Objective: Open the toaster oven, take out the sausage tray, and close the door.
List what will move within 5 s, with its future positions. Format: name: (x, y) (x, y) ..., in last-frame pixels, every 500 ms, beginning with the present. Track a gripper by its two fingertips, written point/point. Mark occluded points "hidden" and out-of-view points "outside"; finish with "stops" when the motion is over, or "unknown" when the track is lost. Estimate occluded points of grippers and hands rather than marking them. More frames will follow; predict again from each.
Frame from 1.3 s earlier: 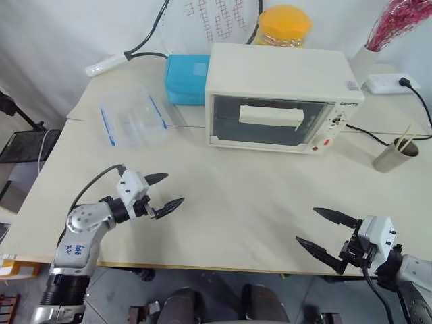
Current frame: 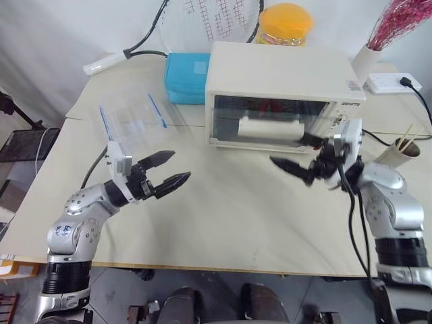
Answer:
glass toaster oven door: (265, 129) (263, 146) (269, 167) (264, 171) (257, 170) (253, 170) (251, 170) (251, 168) (253, 165) stops
metal baking tray: (262, 105) (262, 106) (272, 108) (268, 108) (260, 107) (256, 107) (255, 106) (255, 113) (257, 130) (255, 144) (244, 152)
red sausage: (265, 103) (266, 104) (277, 106) (273, 106) (265, 105) (260, 105) (259, 105) (259, 112) (263, 132) (261, 146) (250, 153)
red sausage: (275, 104) (276, 104) (288, 106) (284, 106) (275, 106) (271, 106) (269, 106) (270, 113) (274, 132) (273, 146) (262, 152)
left gripper: (175, 152)/(191, 173) (207, 130)/(211, 137) (226, 150)/(225, 153) (212, 155)/(219, 164) (192, 154)/(209, 171) (188, 150)/(207, 172) (204, 125)/(223, 147) (213, 108)/(230, 126) (201, 117)/(217, 131) (199, 135)/(209, 143) (207, 147)/(208, 154)
right gripper: (287, 134)/(269, 157) (283, 160)/(269, 192) (308, 197)/(292, 224) (288, 172)/(277, 190) (255, 129)/(252, 137) (238, 111)/(240, 115) (234, 112)/(237, 116) (234, 122)/(236, 126) (236, 145)/(238, 150) (235, 162)/(237, 168) (227, 173)/(229, 179)

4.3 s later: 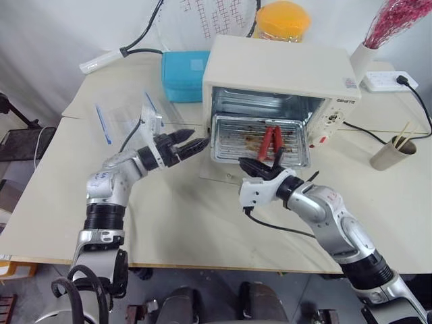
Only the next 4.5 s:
glass toaster oven door: (254, 164) (255, 164) (257, 163) (256, 164) (254, 167) (259, 153) (268, 130) (273, 121) stops
metal baking tray: (260, 140) (249, 149) (238, 154) (224, 148) (179, 162) (153, 167) (146, 166) (179, 171) (254, 186) (269, 211)
red sausage: (265, 144) (254, 151) (244, 154) (227, 150) (172, 166) (142, 176) (132, 176) (160, 178) (229, 184) (261, 207)
red sausage: (278, 144) (266, 149) (256, 152) (242, 146) (185, 161) (153, 171) (141, 172) (169, 176) (238, 187) (271, 209)
left gripper: (195, 130)/(210, 139) (204, 142)/(209, 150) (209, 151)/(206, 158) (194, 154)/(192, 159) (154, 173)/(153, 178) (132, 180)/(131, 186) (126, 179)/(126, 185) (155, 178)/(154, 184) (223, 181)/(221, 186) (246, 192)/(242, 195)
right gripper: (238, 158)/(240, 163) (230, 169)/(232, 174) (224, 176)/(226, 184) (237, 174)/(237, 189) (299, 188)/(300, 192) (318, 176)/(319, 177) (325, 142)/(327, 145) (333, 163)/(328, 175) (352, 207)/(334, 241) (354, 211)/(334, 244)

